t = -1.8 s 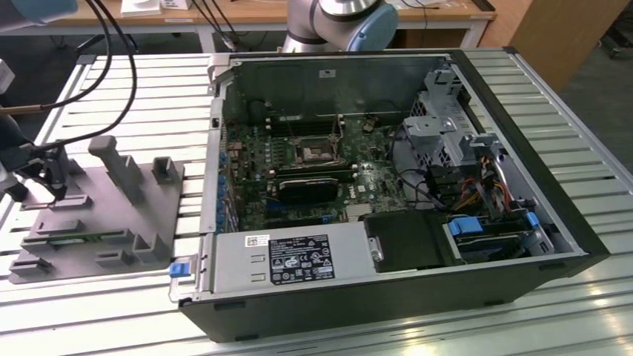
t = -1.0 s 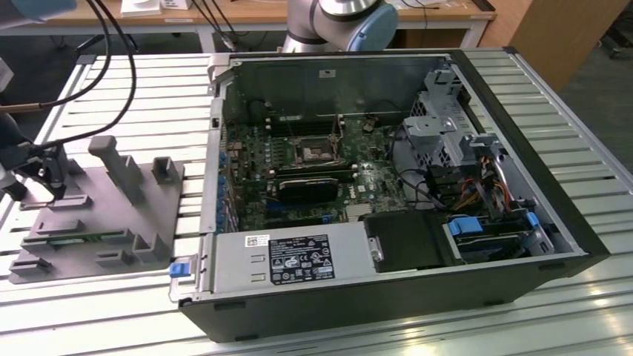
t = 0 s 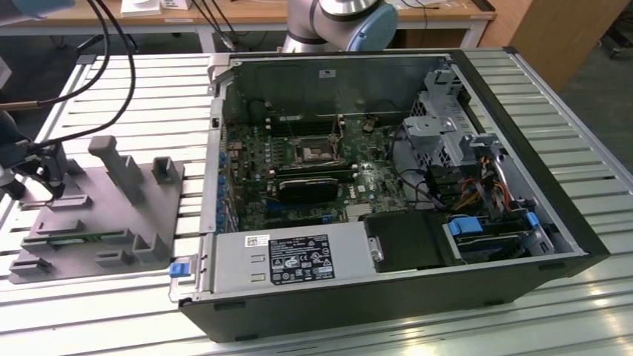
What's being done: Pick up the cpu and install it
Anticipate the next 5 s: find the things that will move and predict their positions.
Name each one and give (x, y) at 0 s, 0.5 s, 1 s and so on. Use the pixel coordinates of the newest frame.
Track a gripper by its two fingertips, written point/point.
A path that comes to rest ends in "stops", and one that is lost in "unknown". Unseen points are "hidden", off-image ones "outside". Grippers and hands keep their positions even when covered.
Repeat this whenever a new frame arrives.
silver square CPU: (37, 193) (36, 192) (35, 190) (34, 189) (33, 188) (32, 187) (31, 185) (30, 184) (28, 184) stops
black two-finger gripper: (19, 194)/(58, 190) (18, 193)/(57, 189) (16, 192)/(56, 188) (15, 192)/(55, 188) (14, 191)/(54, 187) (13, 190)/(53, 186) (12, 189)/(53, 185) (11, 188)/(51, 184) (9, 187)/(50, 184) stops

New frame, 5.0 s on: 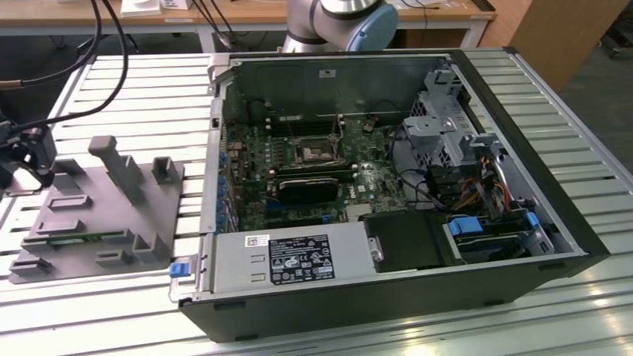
silver square CPU: (26, 181) (24, 180) (23, 179) (22, 179) (21, 178) (20, 177) (19, 176) (17, 175) stops
black two-finger gripper: (6, 184)/(47, 181) (5, 183)/(47, 180) (4, 182)/(46, 179) (4, 182)/(45, 179) (3, 181)/(44, 178) (2, 179)/(43, 177) (2, 179)/(42, 176) (0, 178)/(41, 175) stops

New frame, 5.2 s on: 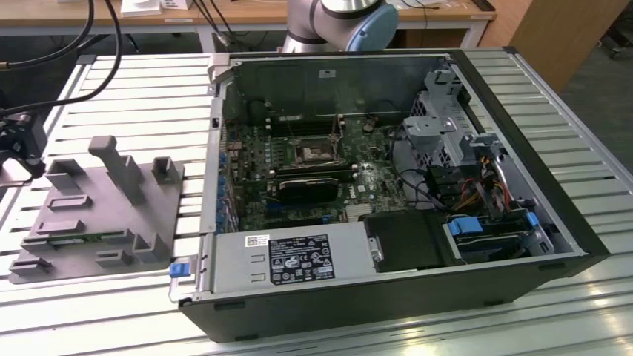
silver square CPU: (14, 172) (12, 171) (11, 169) (10, 168) (8, 166) (6, 164) (4, 161) (2, 159) (1, 158) stops
black two-finger gripper: (0, 174)/(38, 171) (0, 173)/(36, 170) (0, 171)/(35, 168) (0, 170)/(33, 167) (0, 168)/(32, 165) (0, 166)/(31, 163) (0, 164)/(29, 161) (0, 162)/(26, 159) (0, 159)/(24, 156) (0, 158)/(22, 155) (0, 155)/(20, 152)

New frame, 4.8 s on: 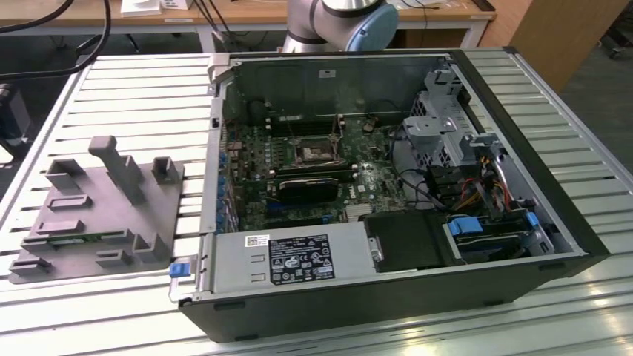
black two-finger gripper: (0, 156)/(21, 153) (0, 154)/(19, 151) (0, 151)/(17, 148) (0, 149)/(14, 146) (0, 146)/(11, 143) (0, 143)/(9, 140) (0, 140)/(6, 137) (0, 137)/(3, 134) outside outside outside

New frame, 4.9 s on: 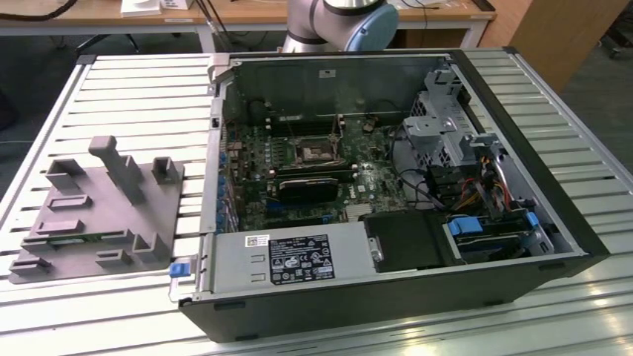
silver square CPU: hidden hidden hidden hidden hidden hidden hidden (1, 96) (4, 95) (8, 94) (14, 92)
black two-finger gripper: outside outside outside outside outside outside outside (0, 100)/(16, 98) (0, 99)/(24, 97) (0, 97)/(32, 96) (4, 96)/(40, 94)

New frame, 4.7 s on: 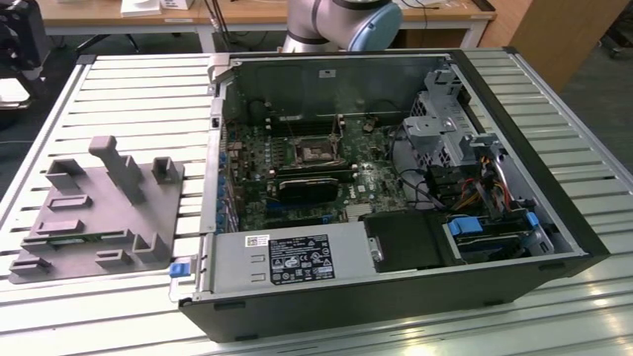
silver square CPU: (9, 93) (18, 92) (26, 91) (35, 90) (44, 89) (53, 88) (63, 87) (73, 86) (82, 85) (94, 84) (111, 83)
black two-finger gripper: (0, 97)/(35, 95) (6, 96)/(44, 94) (12, 95)/(53, 93) (18, 94)/(62, 92) (23, 93)/(71, 91) (32, 92)/(81, 90) (42, 91)/(90, 89) (51, 90)/(99, 88) (61, 89)/(108, 87) (73, 88)/(120, 86) (90, 86)/(136, 85)

